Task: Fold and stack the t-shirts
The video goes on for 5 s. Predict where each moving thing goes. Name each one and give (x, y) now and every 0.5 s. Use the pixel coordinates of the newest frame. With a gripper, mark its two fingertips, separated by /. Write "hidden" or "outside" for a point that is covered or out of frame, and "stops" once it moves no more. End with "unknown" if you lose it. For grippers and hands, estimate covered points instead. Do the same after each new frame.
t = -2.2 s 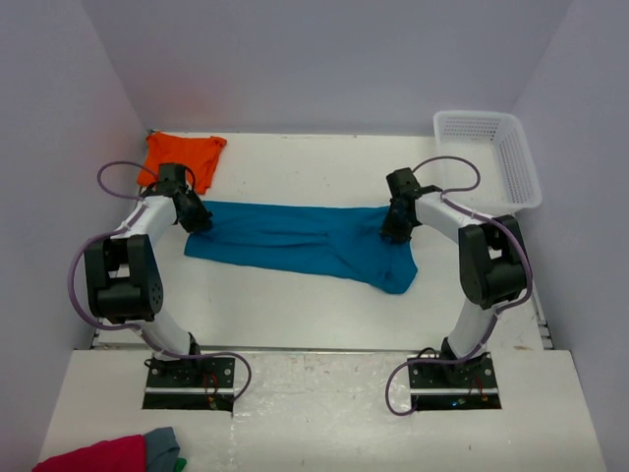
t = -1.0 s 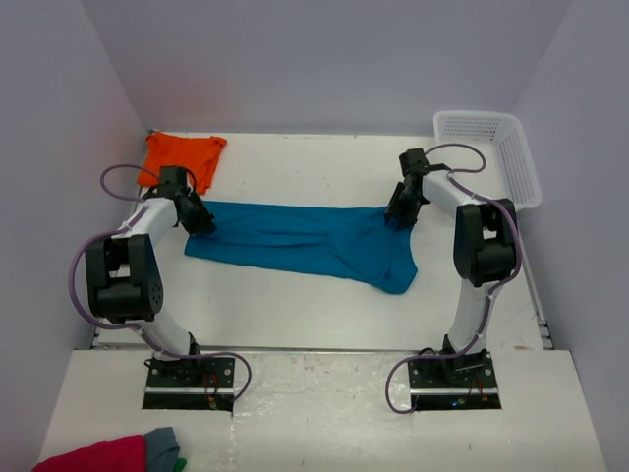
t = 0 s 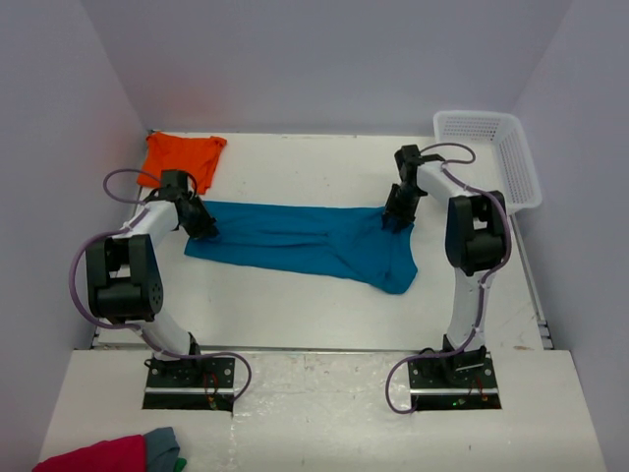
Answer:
teal t-shirt: (313, 242) (313, 242) (313, 242) (313, 242) (313, 242) (313, 245) (313, 245) (312, 245) (309, 246) (298, 252) (298, 252)
robot's right gripper: (385, 228)/(393, 232) (384, 230)/(393, 233) (384, 231)/(390, 233) (382, 234)/(391, 238) (389, 237)/(391, 238) (391, 250)/(391, 250) (379, 247)/(382, 247) (380, 237)/(380, 237) (357, 252)/(357, 252) (343, 258)/(344, 258) (360, 252)/(371, 253)

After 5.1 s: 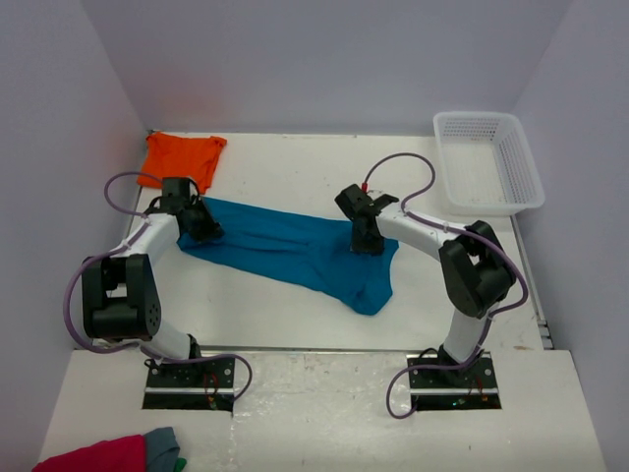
robot's left gripper: (223, 233)/(223, 233) (223, 234)/(223, 234) (223, 234)/(223, 234) (223, 235)/(223, 235) (223, 235)/(223, 235) (223, 236)/(223, 236) (224, 236)/(224, 236) (220, 235)/(220, 235) (199, 217)/(199, 217) (183, 222)/(183, 222) (182, 211)/(182, 211)
robot's right gripper: (362, 253)/(372, 253) (370, 253)/(378, 254) (366, 255)/(373, 257) (367, 254)/(374, 255) (372, 250)/(379, 252) (375, 248)/(379, 249) (376, 248)/(376, 248) (380, 237)/(380, 237) (385, 228)/(385, 228) (391, 222)/(391, 222) (399, 218)/(399, 218)

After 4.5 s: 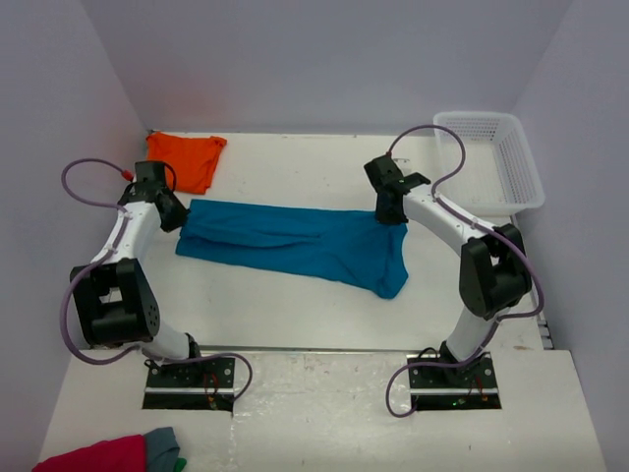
teal t-shirt: (304, 243) (304, 241) (304, 239) (303, 239) (301, 243) (289, 247) (286, 248) (294, 244) (298, 243) stops
robot's left gripper: (183, 222)/(183, 222) (182, 212)/(182, 212) (185, 208)/(185, 208) (181, 207)/(181, 207) (175, 236)/(175, 236) (167, 260)/(167, 260) (169, 268)/(169, 268) (170, 245)/(170, 245) (175, 238)/(175, 238) (176, 228)/(176, 228) (177, 227)/(187, 221)
robot's right gripper: (391, 222)/(391, 222) (399, 218)/(399, 218) (396, 218)/(396, 218) (393, 218)/(393, 218) (384, 244)/(384, 244) (393, 278)/(393, 278) (393, 276)/(393, 276) (398, 251)/(398, 251) (395, 238)/(395, 238) (395, 228)/(395, 228) (390, 225)/(391, 225)

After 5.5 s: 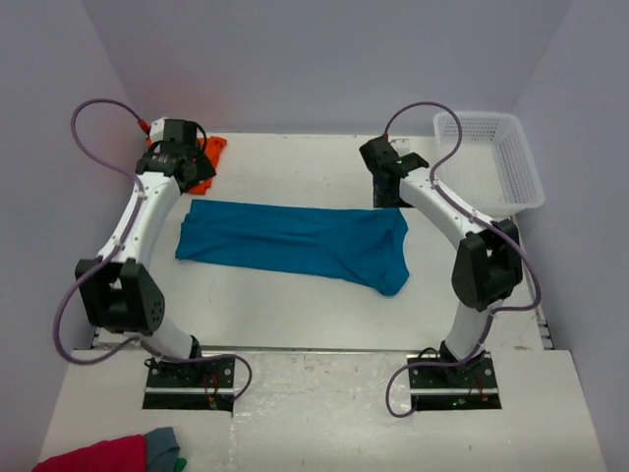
teal t-shirt: (302, 242) (302, 242) (302, 242) (302, 242) (303, 243) (302, 248) (297, 251) stops
robot's left gripper: (168, 193)/(200, 176) (224, 218)/(224, 218) (249, 222)/(249, 222) (253, 213)/(253, 213) (253, 217)/(253, 217) (254, 237)/(254, 237) (253, 257)/(253, 257) (259, 259)/(259, 259) (280, 193)/(280, 193) (285, 212)/(285, 212) (288, 213)/(289, 213)
robot's right gripper: (389, 205)/(409, 204) (377, 227)/(377, 227) (346, 245)/(346, 245) (331, 250)/(331, 250) (336, 256)/(336, 256) (339, 249)/(340, 249) (333, 238)/(334, 238) (339, 212)/(341, 212) (349, 161)/(367, 161) (358, 194)/(374, 194) (360, 195)/(372, 196)

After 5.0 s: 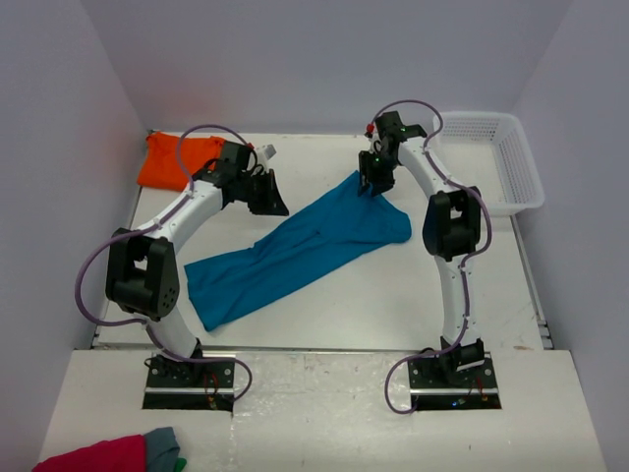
robot's left gripper: (289, 213)/(289, 213) (289, 213)/(289, 213) (289, 219)/(289, 219) (292, 229)/(292, 229) (292, 234)/(292, 234) (293, 214)/(293, 214) (315, 218)/(318, 217) (329, 204)/(333, 204) (332, 201)/(336, 200) (332, 203)/(335, 202) (333, 206)/(333, 206)
robot's right gripper: (360, 195)/(371, 196) (356, 201)/(365, 201) (356, 203)/(356, 203) (346, 188)/(346, 188) (338, 174)/(347, 172) (349, 173)/(365, 171) (363, 188)/(374, 187) (355, 228)/(366, 227) (363, 222)/(376, 221) (364, 226)/(376, 225) (364, 228)/(376, 227)

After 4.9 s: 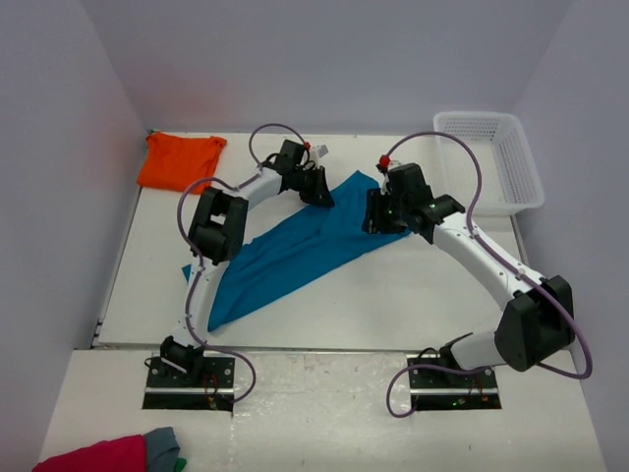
robot's left gripper: (333, 206)/(334, 206) (333, 208)/(333, 208) (337, 193)/(337, 193) (326, 202)/(330, 202) (330, 213)/(335, 213) (333, 212)/(333, 212) (334, 204)/(334, 204) (326, 200)/(326, 200) (314, 206)/(316, 206) (313, 189)/(325, 188) (337, 188)/(337, 188)
robot's right gripper: (363, 227)/(376, 226) (362, 235)/(374, 234) (361, 238)/(373, 237) (361, 238)/(373, 237) (362, 240)/(375, 239) (363, 242)/(376, 242) (362, 242)/(375, 241) (362, 242)/(375, 242) (361, 240)/(374, 240) (361, 239)/(373, 239) (367, 236)/(367, 236)

